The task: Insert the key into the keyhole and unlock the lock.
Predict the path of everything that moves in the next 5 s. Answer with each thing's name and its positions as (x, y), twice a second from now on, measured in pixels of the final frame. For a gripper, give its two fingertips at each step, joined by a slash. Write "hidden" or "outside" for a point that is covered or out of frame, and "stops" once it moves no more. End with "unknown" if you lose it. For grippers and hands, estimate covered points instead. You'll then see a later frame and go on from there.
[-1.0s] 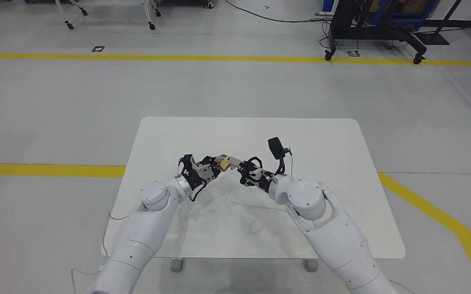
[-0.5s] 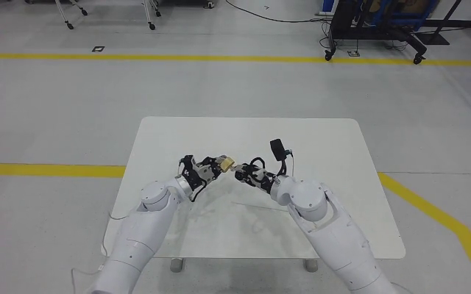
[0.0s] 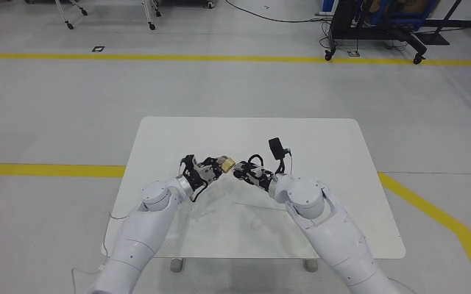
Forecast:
small silver key: (233, 169) (230, 167) (228, 165) (229, 167) (231, 168) (230, 167) (229, 166) (228, 166) (232, 167) (229, 170) (239, 177)
robot's left gripper: (230, 157)/(230, 157) (226, 153)/(226, 153) (226, 151)/(226, 151) (228, 153)/(228, 152) (228, 153)/(228, 153) (229, 153)/(229, 153) (226, 150)/(226, 150) (224, 149)/(224, 149) (231, 154)/(230, 154) (227, 151)/(227, 151) (246, 166)/(246, 166)
robot's right gripper: (235, 166)/(235, 166) (230, 155)/(241, 175) (243, 154)/(234, 183) (227, 167)/(227, 168) (232, 163)/(230, 172) (232, 168)/(232, 168) (233, 165)/(233, 165) (232, 163)/(226, 175) (231, 166)/(231, 166) (240, 156)/(229, 176) (300, 141)/(284, 171)

